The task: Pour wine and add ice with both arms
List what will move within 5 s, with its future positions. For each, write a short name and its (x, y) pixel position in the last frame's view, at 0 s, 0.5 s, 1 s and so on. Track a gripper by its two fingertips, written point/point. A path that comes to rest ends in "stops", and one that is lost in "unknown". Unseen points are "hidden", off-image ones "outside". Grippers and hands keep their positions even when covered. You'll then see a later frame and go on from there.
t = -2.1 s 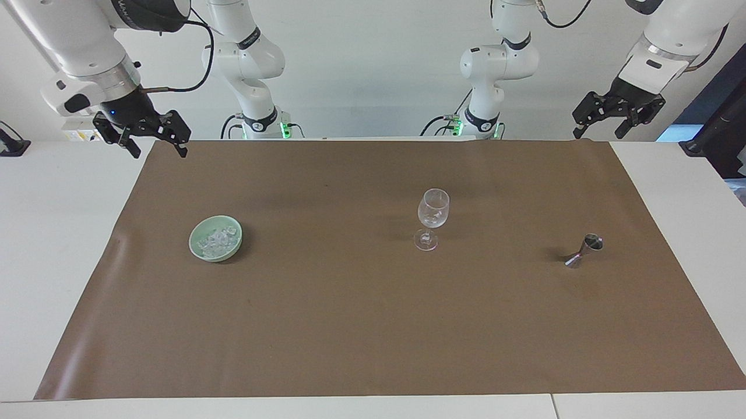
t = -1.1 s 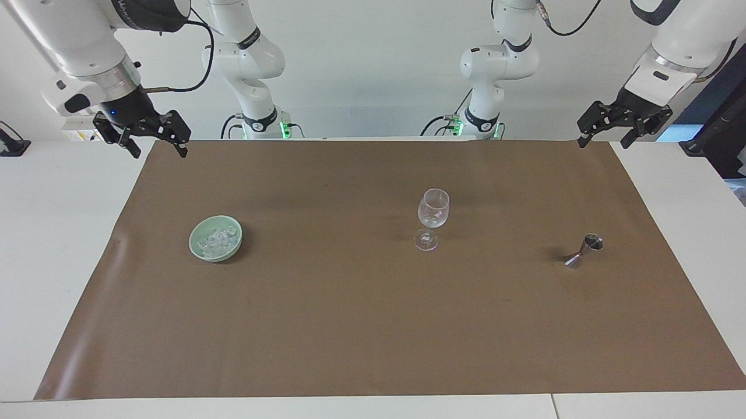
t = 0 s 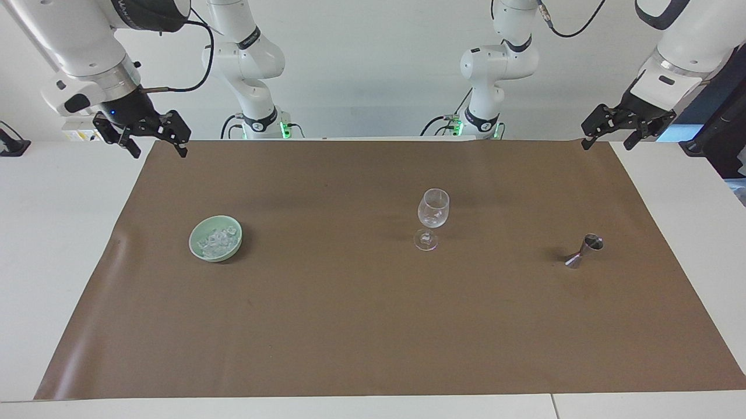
robot's left gripper: (588, 146)/(627, 146) (588, 146)/(627, 146) (585, 147)/(624, 147) (582, 148)/(620, 148) (587, 157)/(621, 153) (602, 210)/(614, 188) (624, 241)/(613, 213) (644, 262)/(621, 233) (626, 272)/(603, 244) (603, 265)/(584, 238) (595, 264)/(575, 237)

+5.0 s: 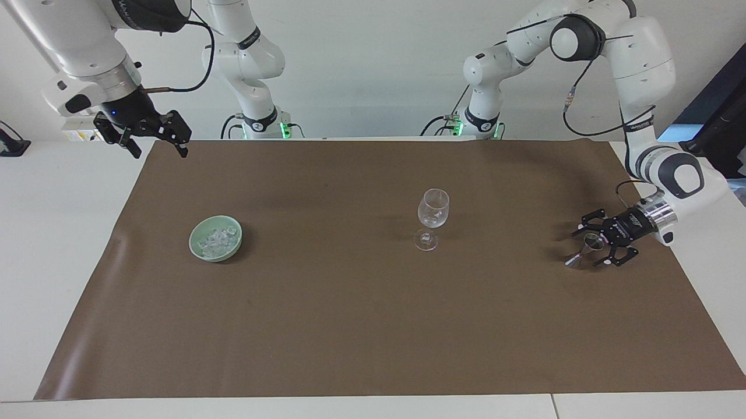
steel jigger: (584, 251) (584, 251) (584, 251) (584, 251) (584, 251) (585, 253) (588, 253) (588, 244) (585, 225) (561, 204) (521, 194)
robot's left gripper: (595, 264)/(575, 237) (593, 257)/(569, 233) (601, 262)/(574, 239) (602, 264)/(574, 241) (596, 267)/(569, 245) (590, 263)/(578, 253) (589, 261)/(582, 256) (592, 254)/(585, 249) (588, 234)/(581, 229) (563, 208)/(556, 202) (526, 201)/(520, 195)

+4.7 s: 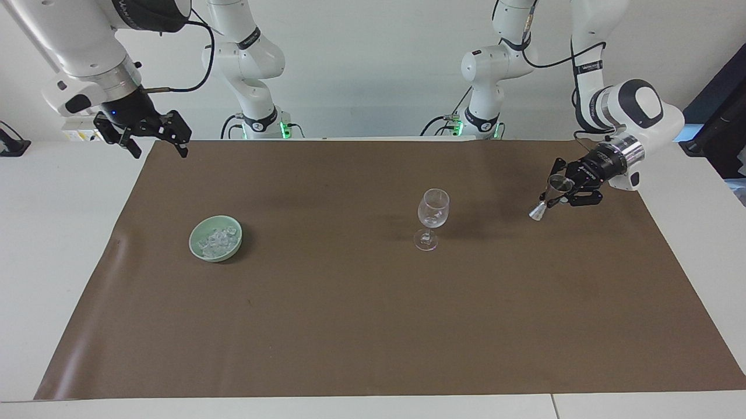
steel jigger: (550, 197) (504, 193) (472, 197) (459, 201) stops
robot's left gripper: (551, 205)/(545, 199) (505, 203)/(500, 196) (474, 207)/(470, 201) (462, 208)/(459, 203) (460, 211)/(459, 206) (466, 213)/(466, 209) (464, 213)/(465, 209) stops

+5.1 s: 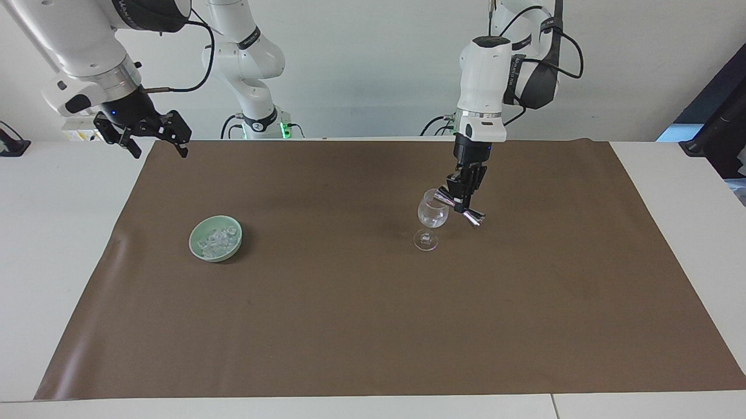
steel jigger: (459, 206) (464, 203) (470, 201) (495, 208) (550, 238) (587, 255) (600, 262) (594, 265) stops
robot's left gripper: (460, 211)/(464, 209) (465, 207)/(469, 204) (471, 208)/(472, 203) (501, 215)/(497, 210) (556, 247)/(550, 241) (591, 266)/(584, 261) (604, 270)/(596, 265) (597, 274)/(589, 270) (592, 273)/(584, 268) (618, 273)/(586, 254) (619, 254)/(589, 232)
robot's right gripper: (140, 155)/(183, 154) (140, 155)/(183, 154) (140, 155)/(183, 154) (140, 155)/(183, 154) (141, 155)/(184, 155) (155, 176)/(197, 171) (171, 209)/(209, 197) (190, 236)/(222, 218) (198, 242)/(225, 226) (205, 245)/(227, 232) (213, 242)/(221, 237)

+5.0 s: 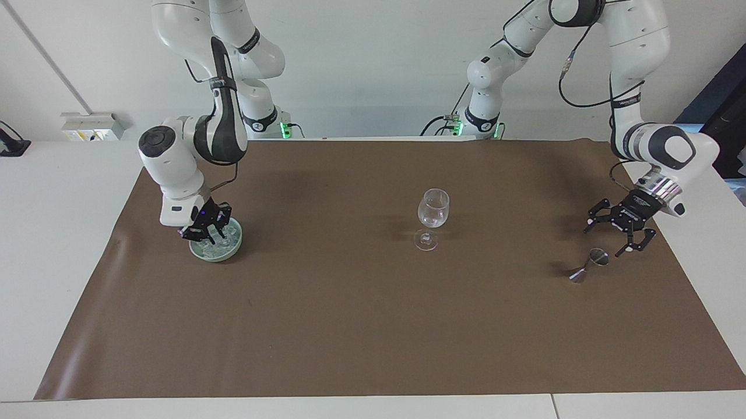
clear ice cube: (217, 236) (216, 232) (238, 216) (293, 198) (357, 185) (410, 179) (445, 179) (441, 187) (438, 195) (434, 212) (434, 216)
robot's left gripper: (617, 255)/(587, 234) (634, 239)/(618, 215) (596, 232)/(600, 211) (549, 213)/(583, 204) (569, 166)/(607, 162) (566, 143)/(603, 143) (562, 141)/(603, 139) (558, 136)/(598, 134) (570, 136)/(608, 133) stops
robot's right gripper: (213, 242)/(221, 237) (210, 239)/(218, 234) (225, 221)/(235, 217) (292, 197)/(302, 195) (352, 186)/(363, 185) (405, 182)/(415, 182) (439, 182)/(449, 182) (435, 189)/(445, 189) (432, 198)/(442, 198) (431, 200)/(442, 199) (426, 199)/(446, 199)

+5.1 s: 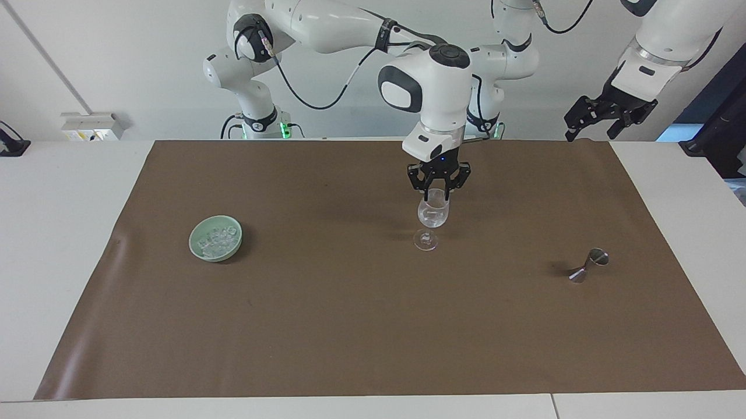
robot's left gripper: (572, 138)/(610, 135) (571, 138)/(610, 136) (569, 140)/(608, 138) (566, 139)/(605, 138) (573, 117)/(614, 116) (568, 152)/(608, 151) (562, 152)/(601, 152) (561, 150)/(601, 149) (559, 156)/(598, 156) stops
robot's right gripper: (427, 199)/(445, 199) (427, 194)/(441, 193) (360, 192)/(376, 193) (237, 187)/(269, 191) (137, 158)/(184, 164) (142, 148)/(186, 154) (148, 146)/(191, 150) (147, 158)/(189, 160) (148, 164)/(189, 167) (153, 178)/(195, 180) (153, 177)/(194, 179)

